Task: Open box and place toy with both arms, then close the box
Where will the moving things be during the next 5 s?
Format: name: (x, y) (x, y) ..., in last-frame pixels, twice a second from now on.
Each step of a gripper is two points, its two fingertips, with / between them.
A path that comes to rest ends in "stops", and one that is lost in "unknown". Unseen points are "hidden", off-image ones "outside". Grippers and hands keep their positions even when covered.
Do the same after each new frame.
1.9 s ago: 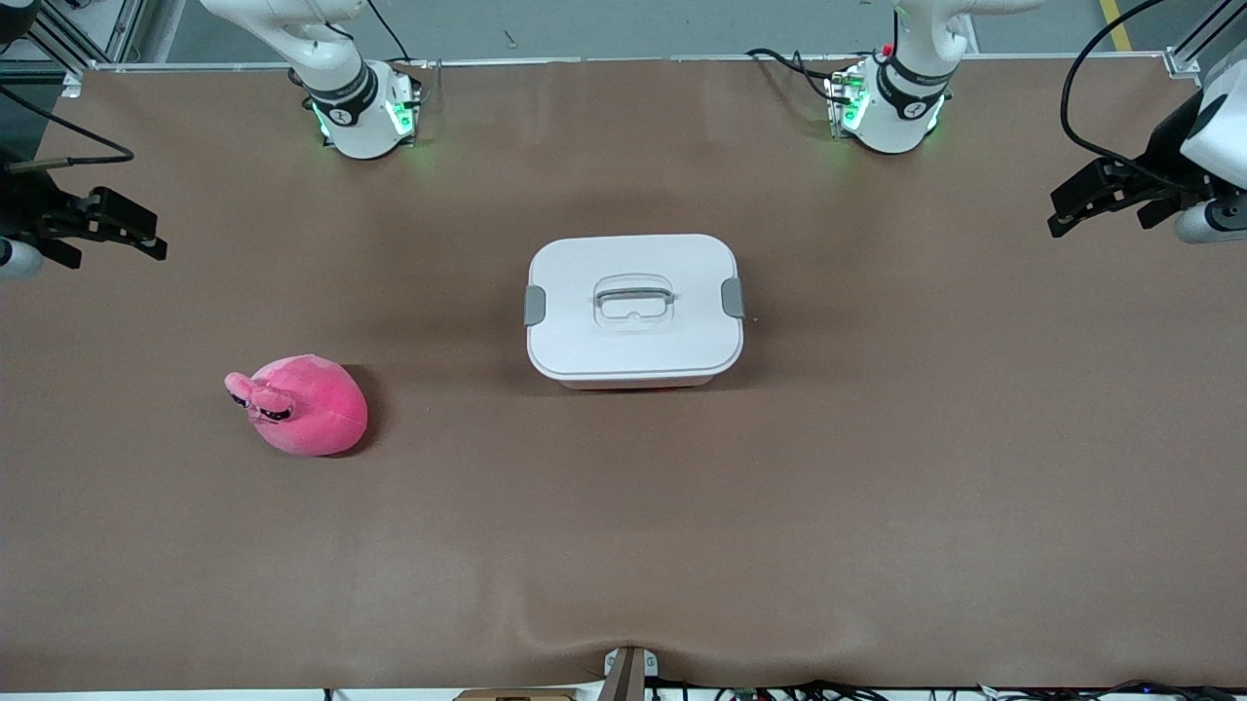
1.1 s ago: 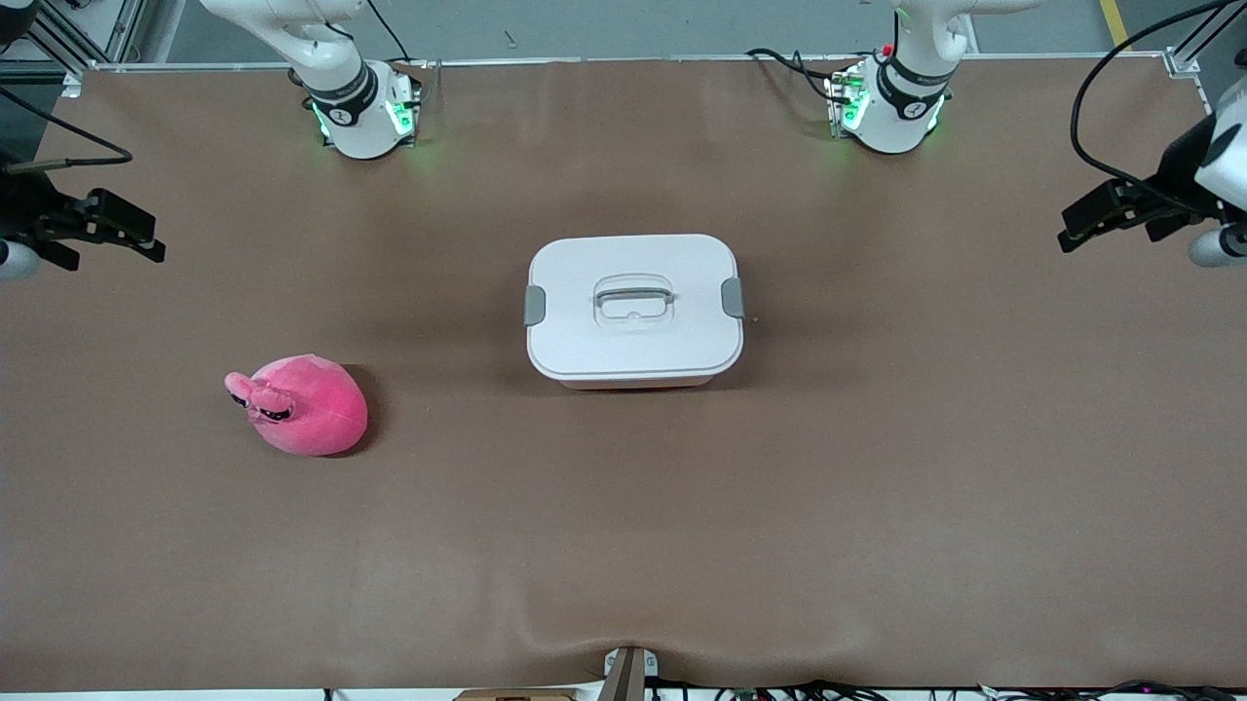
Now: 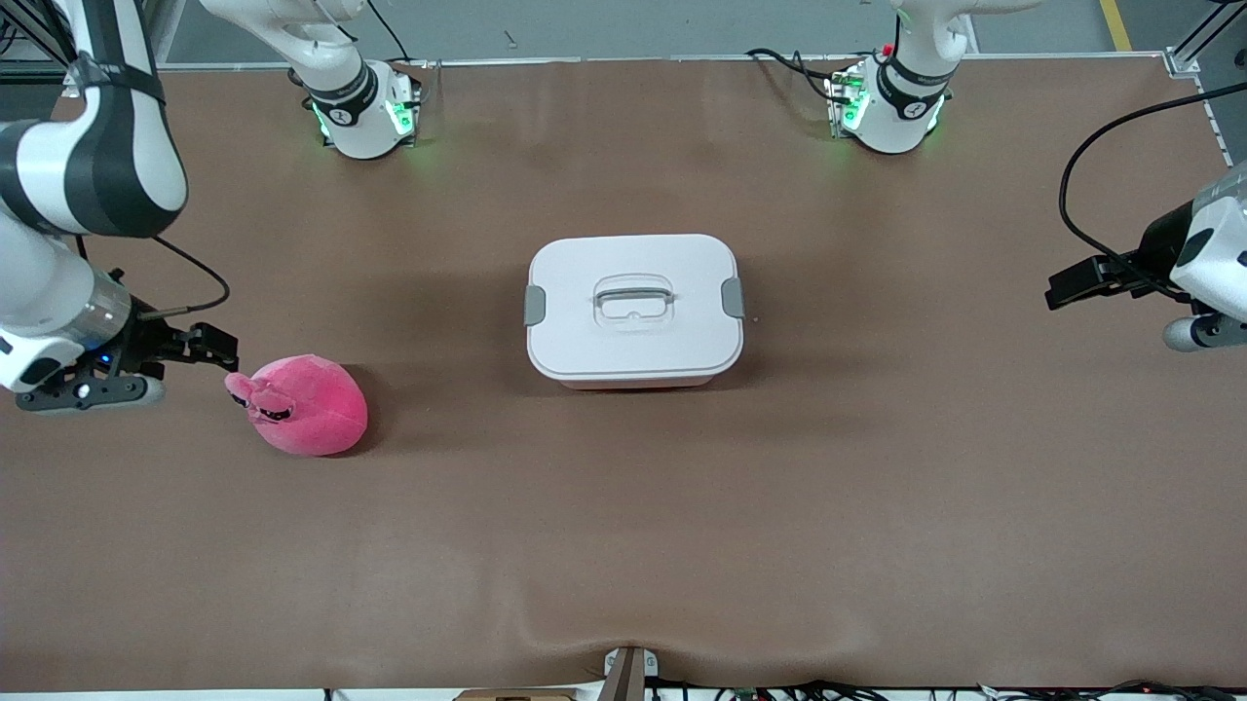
pink plush toy: (302, 405) (302, 405) (302, 405) (302, 405) (303, 404) (305, 402) (305, 402) (298, 407) (286, 418) (271, 413) (282, 404)
robot's left gripper: (1052, 302)/(1128, 291) (1043, 315)/(1111, 288) (982, 319)/(1037, 273) (936, 331)/(978, 276) (911, 342)/(943, 281) (874, 364)/(894, 299) (795, 360)/(805, 296) (728, 353)/(732, 291) (695, 342)/(695, 282) (659, 337)/(657, 280) (642, 325)/(638, 272)
robot's right gripper: (163, 373)/(232, 366) (188, 405)/(253, 397) (233, 409)/(293, 400) (247, 407)/(307, 396) (247, 402)/(306, 391) (265, 400)/(292, 395) (274, 399)/(284, 397) (260, 407)/(270, 405) (241, 406)/(251, 402) (222, 406)/(232, 400) (256, 404)/(264, 396)

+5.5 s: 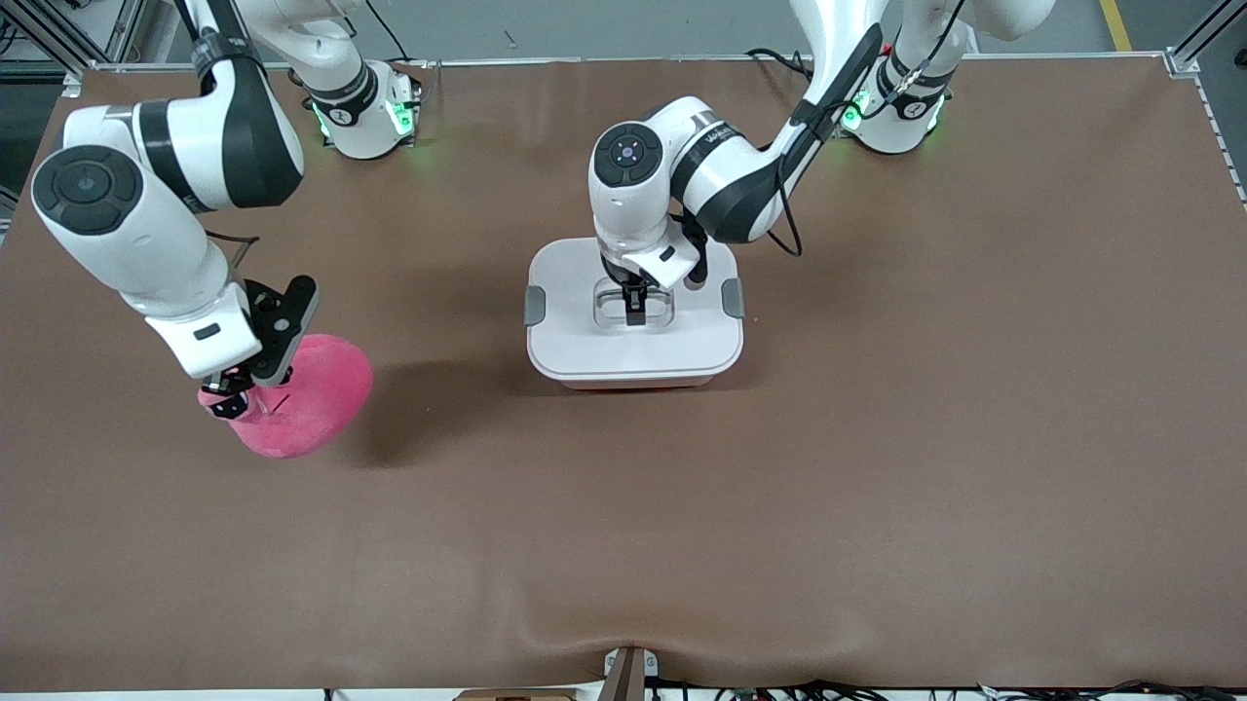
pink plush toy: (292, 395) (290, 381) (297, 372) (312, 361) (304, 373) (398, 318) (478, 278) (502, 281) (527, 283) (550, 286) (611, 310)
white box lid with grey handle: (633, 306) (633, 306) (633, 306) (632, 304) (652, 315) (705, 352) (759, 382) (817, 393) (875, 403) (909, 411) (909, 410)
robot's left gripper: (635, 318)/(632, 271) (634, 303)/(633, 293) (633, 300)/(633, 296) (632, 298)/(632, 294) (652, 308)/(652, 304) (705, 346)/(705, 342) (764, 379)/(763, 375) (826, 398)/(826, 393) (904, 406)/(904, 402) (920, 407)/(920, 403) (917, 406)/(918, 402)
robot's right gripper: (265, 379)/(270, 369) (267, 365)/(268, 355) (279, 352)/(277, 343) (287, 337)/(283, 328) (302, 339)/(297, 330) (405, 280)/(397, 272) (495, 237)/(488, 230) (537, 251)/(529, 244) (556, 249)/(549, 242) (575, 253)/(546, 223) (586, 243)/(544, 194)

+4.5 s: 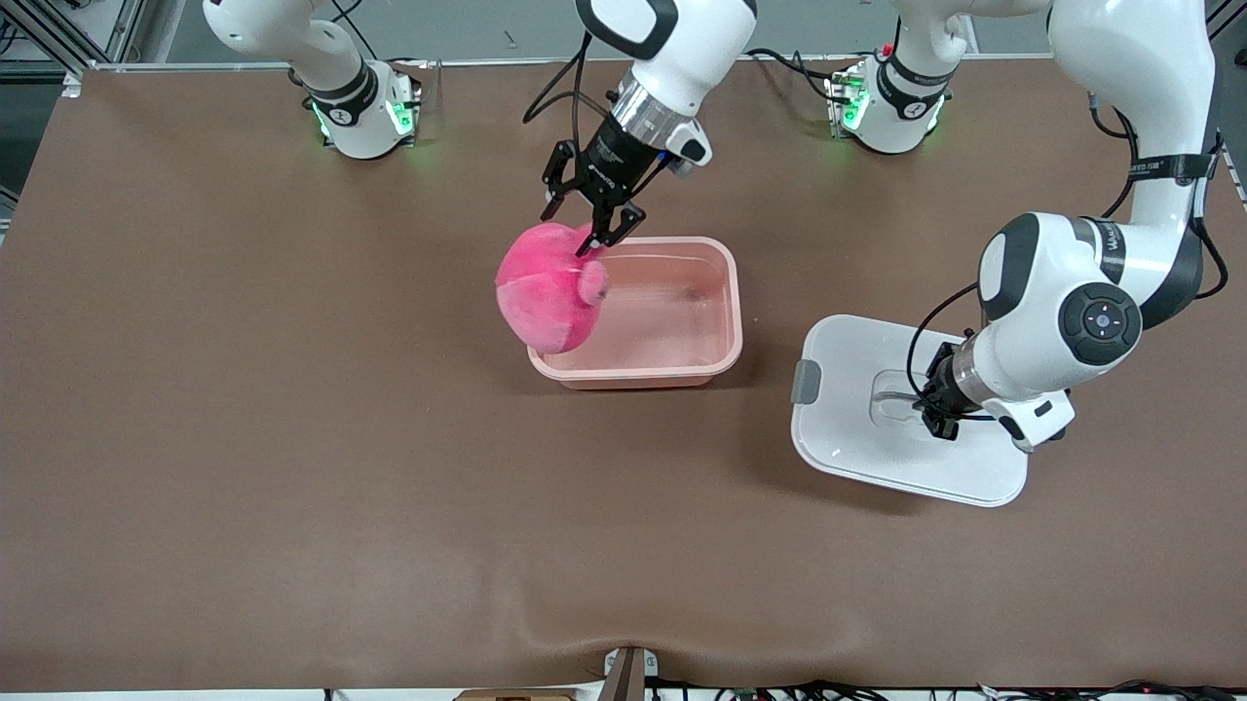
pink plush toy: (551, 286) (614, 311) (639, 321) (639, 321) (639, 321) (639, 321) (639, 321) hidden hidden hidden hidden
white box lid with grey handle: (910, 411) (909, 409) (886, 402) (850, 392) (814, 381) (772, 366) (731, 351) (694, 339) (664, 330) (644, 321) (636, 316)
robot's left gripper: (920, 407)/(920, 403) (917, 406)/(918, 402) (917, 406)/(918, 402) (901, 404)/(902, 399) (833, 384)/(834, 379) (776, 361)/(776, 357) (725, 345)/(725, 341) (692, 336)/(692, 332) (665, 326)/(665, 322) (649, 318)/(649, 314) (636, 308)/(636, 304)
robot's right gripper: (577, 252)/(546, 220) (584, 245)/(543, 196) (472, 313)/(459, 249) (299, 357)/(334, 291) (139, 355)/(203, 301) (130, 288)/(207, 263) (116, 245)/(195, 231) (75, 235)/(158, 225) (59, 240)/(139, 238) (64, 230)/(140, 237) (60, 230)/(137, 237)

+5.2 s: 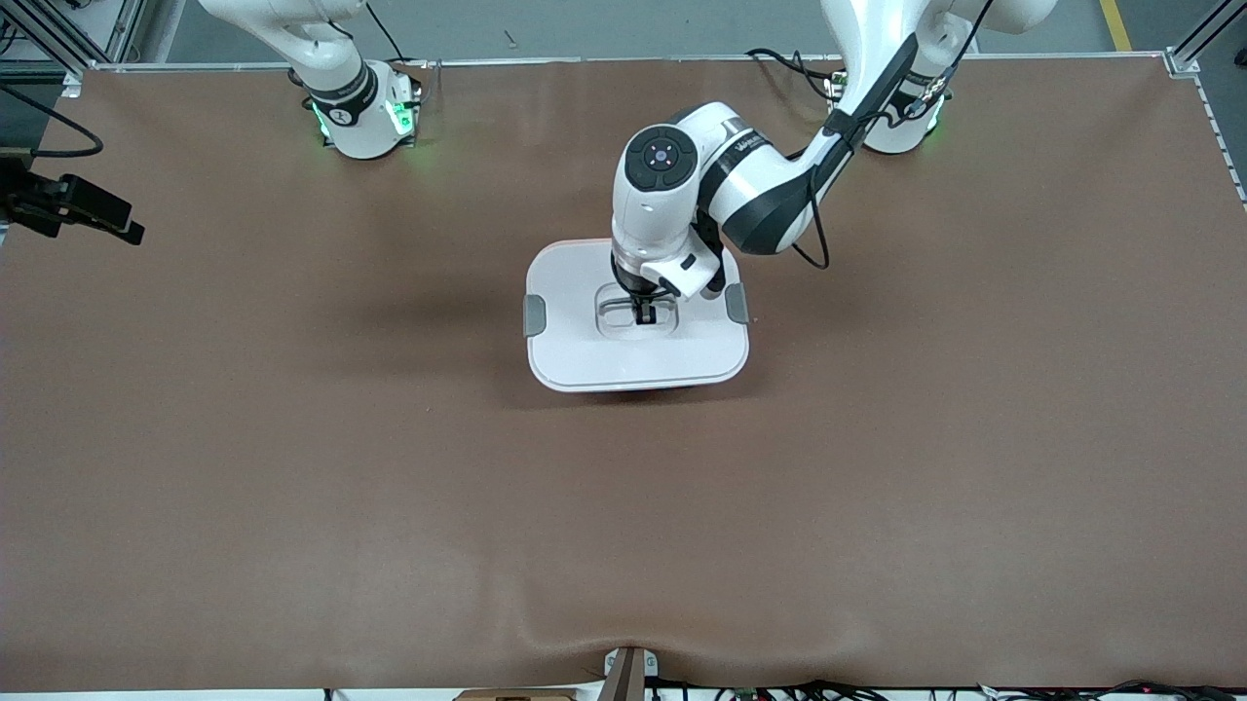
robot's left gripper: (637, 309)/(636, 305) (633, 305)/(632, 302) (634, 307)/(633, 303) (633, 307)/(632, 303) (628, 304)/(627, 300) (629, 303)/(629, 299) (633, 301)/(633, 298) (633, 300)/(633, 296) (639, 314)/(639, 284) (686, 353)/(688, 295) (759, 381)/(769, 321)

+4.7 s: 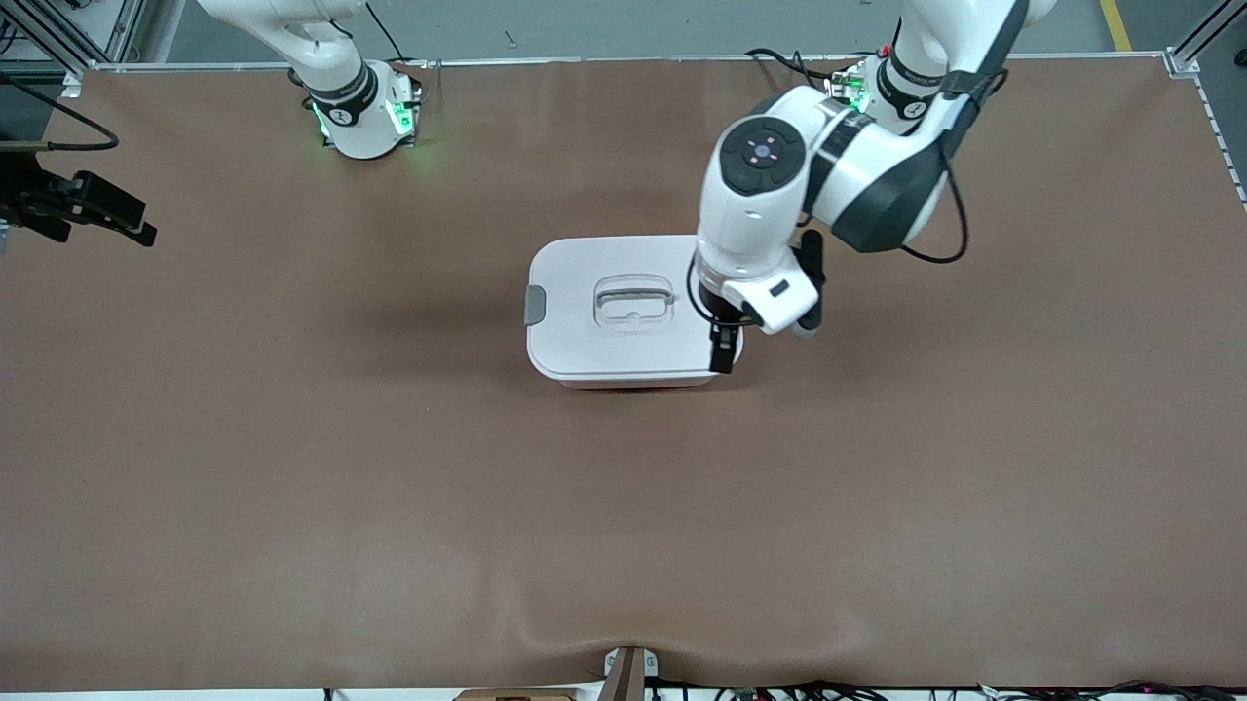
robot's left gripper: (715, 363)/(719, 304) (776, 387)/(790, 327) (854, 402)/(876, 342) (903, 413)/(932, 355) (976, 423)/(1013, 369) (1058, 381)/(1100, 333) (1110, 316)/(1167, 284) (1132, 275)/(1205, 254) (1126, 239)/(1207, 222) (1111, 231)/(1194, 221) (1105, 231)/(1188, 223)

